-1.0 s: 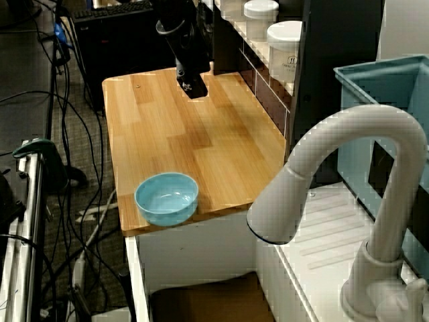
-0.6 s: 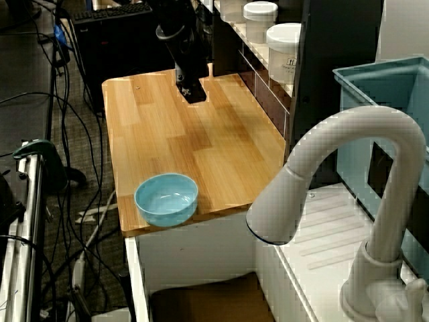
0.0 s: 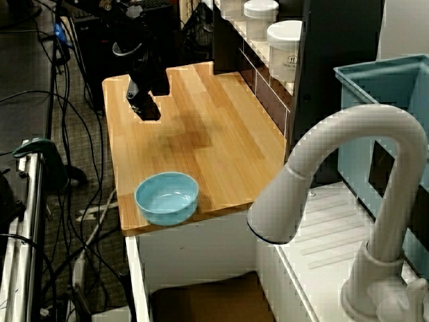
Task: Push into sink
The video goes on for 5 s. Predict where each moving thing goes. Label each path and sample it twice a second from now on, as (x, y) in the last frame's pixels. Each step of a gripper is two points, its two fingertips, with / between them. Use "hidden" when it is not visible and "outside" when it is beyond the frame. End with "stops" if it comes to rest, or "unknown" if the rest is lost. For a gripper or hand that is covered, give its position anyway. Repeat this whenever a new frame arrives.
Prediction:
light blue bowl: (167, 199) (167, 199) (167, 199) (167, 199) (167, 199) (167, 199) (173, 200) (196, 220) (226, 272) (230, 277) (234, 282)
black robot gripper: (151, 119)/(158, 118) (144, 137)/(150, 136) (148, 150)/(153, 150) (144, 165)/(150, 164) (138, 174)/(143, 171) (134, 186)/(139, 181) (141, 195)/(146, 190) (158, 204)/(162, 199) (169, 207)/(174, 203) (178, 204)/(183, 200) (187, 200)/(192, 197)

